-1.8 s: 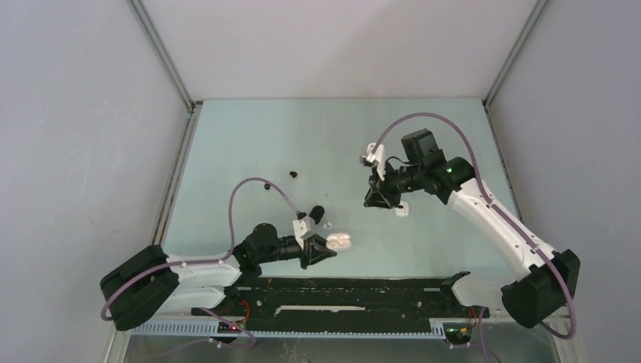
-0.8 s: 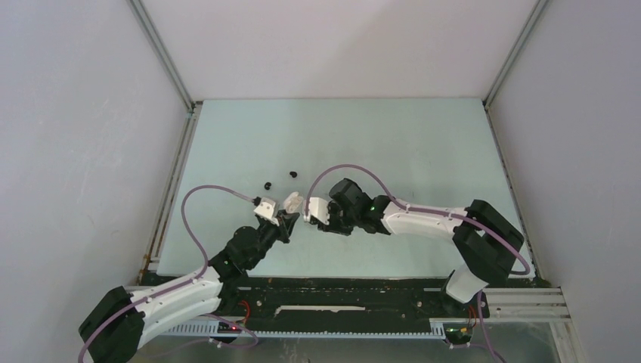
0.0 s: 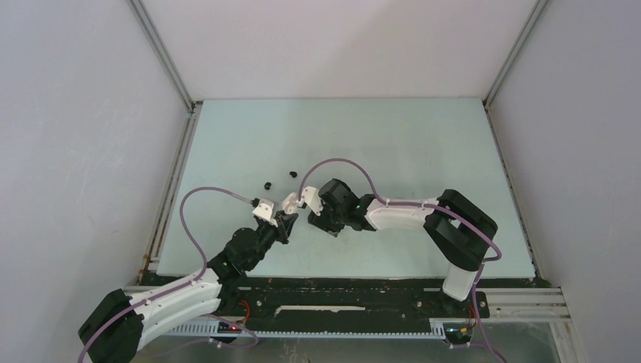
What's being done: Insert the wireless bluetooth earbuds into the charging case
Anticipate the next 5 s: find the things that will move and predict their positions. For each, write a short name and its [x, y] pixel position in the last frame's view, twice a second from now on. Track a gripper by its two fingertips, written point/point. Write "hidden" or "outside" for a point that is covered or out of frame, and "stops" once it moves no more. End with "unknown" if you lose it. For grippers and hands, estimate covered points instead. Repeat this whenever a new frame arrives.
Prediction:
white charging case: [290, 203] [292, 203] [292, 204] [293, 204] [293, 205] [300, 209] [317, 223] [328, 233] [336, 242] stops
robot's left gripper: [293, 211]/[295, 212] [293, 211]/[295, 212] [294, 212]/[296, 213] [294, 212]/[296, 213] [294, 213]/[296, 213] [294, 213]/[296, 214] [306, 222]/[308, 223] [335, 251]/[336, 254] stops
robot's right gripper: [325, 228]/[330, 214] [345, 215]/[352, 204] [337, 213]/[341, 207] [335, 219]/[339, 214] [329, 224]/[332, 219] [330, 224]/[330, 223] [339, 215]/[339, 214] [341, 239]/[341, 239] stops

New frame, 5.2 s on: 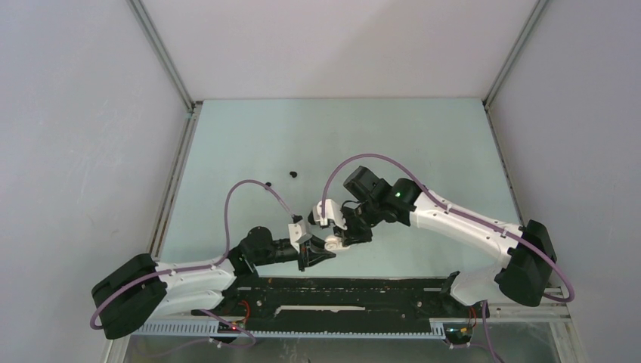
white charging case: [337, 244] [337, 242] [337, 243] [336, 244] [345, 235] [377, 211] stops
robot's left gripper: [335, 249]/[335, 251] [335, 248]/[336, 250] [335, 250]/[336, 253] [335, 251]/[335, 253] [341, 240]/[342, 242] [379, 218]/[380, 218] [372, 220]/[381, 220] [332, 209]/[352, 215] [301, 207]/[318, 210] [310, 212]/[324, 217] [315, 217]/[323, 221]
robot's right gripper: [343, 245]/[343, 243] [353, 249]/[351, 242] [354, 228]/[357, 198] [346, 261]/[340, 237] [379, 202]/[395, 180] [407, 182]/[425, 168] [411, 184]/[429, 169] [409, 191]/[424, 173] [406, 200]/[416, 180] stops

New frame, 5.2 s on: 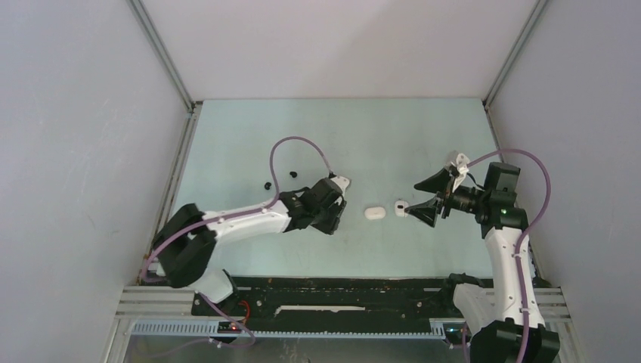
black charging case: hidden [348, 247] [351, 255] [356, 253] [358, 251] [362, 236] [364, 227] stops
robot's left gripper: [328, 222]/[336, 226] [346, 245]/[351, 250] [351, 254]/[353, 258] [357, 250]/[359, 253] [358, 249]/[360, 251] [333, 221]/[338, 234] [338, 230]/[344, 243] [355, 227]/[359, 239] [362, 227]/[365, 236] [365, 231]/[368, 240] [367, 233]/[369, 239]
robot's right gripper: [405, 208]/[413, 186] [384, 242]/[382, 215] [374, 261]/[367, 239] [365, 257]/[359, 240] [364, 253]/[361, 244] [372, 230]/[372, 222] stops

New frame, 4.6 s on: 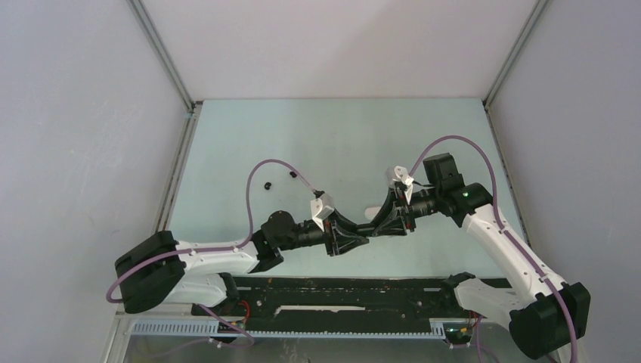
black charging case: [365, 230] [366, 232] [368, 235] [370, 241] [371, 245] [370, 244] stops
robot's left gripper: [367, 231]/[369, 239] [367, 233]/[369, 238] [369, 239]/[370, 245] [370, 246]/[371, 252] [370, 247]/[371, 252] [369, 247]/[370, 252] [368, 245]/[370, 251] [360, 243]/[362, 253] [361, 242]/[364, 253] stops
robot's right gripper: [371, 232]/[370, 225] [371, 232]/[370, 225] [371, 239]/[368, 223] [371, 233]/[369, 218] [377, 229]/[376, 211] [374, 246]/[371, 232] [373, 245]/[372, 240] stops

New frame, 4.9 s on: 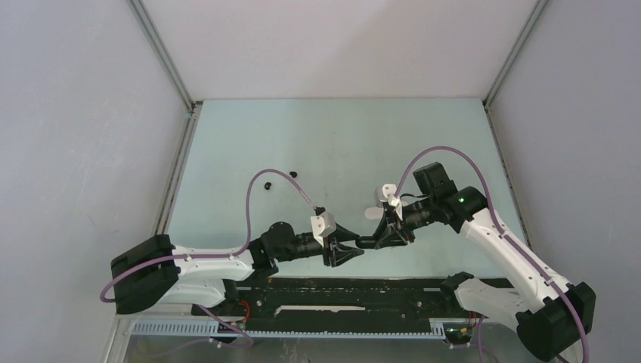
black charging case: [367, 242] [367, 242] [367, 241] [366, 239] [366, 237] [359, 232] [317, 213] [289, 205] [290, 206] [286, 203] [282, 203]
robot's left gripper: [360, 237]/[364, 250] [364, 237]/[367, 249] [364, 238]/[367, 249] [366, 242]/[366, 246] [365, 242]/[365, 246] [355, 236]/[356, 239] [314, 212]/[316, 214] [290, 213]/[292, 215] [290, 215]/[292, 217] [287, 213]/[289, 215] [282, 211]/[284, 213]
robot's right gripper: [374, 244]/[372, 239] [374, 244]/[372, 238] [374, 243]/[373, 237] [375, 241]/[374, 236] [375, 231]/[374, 221] [381, 221]/[380, 210] [359, 190]/[361, 185] [312, 157]/[315, 155] [295, 161]/[302, 157] [290, 160]/[297, 158] [288, 169]/[294, 168]

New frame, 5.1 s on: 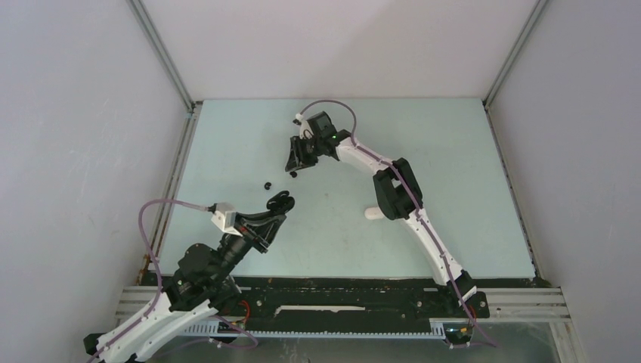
black earbud: [293, 174] [297, 187] [305, 196] [305, 196] [306, 196] [306, 196] [306, 196] [306, 197] [307, 199] [308, 204] [311, 212]
robot's right gripper: [287, 171]/[292, 170] [290, 186]/[294, 184] [298, 193]/[303, 189] [307, 185]/[308, 178] [308, 193]/[310, 187] [307, 187]/[309, 181] [304, 194]/[306, 188] [305, 195]/[306, 191] [306, 197]/[307, 194] [306, 202]/[307, 200] [311, 211]/[311, 211]

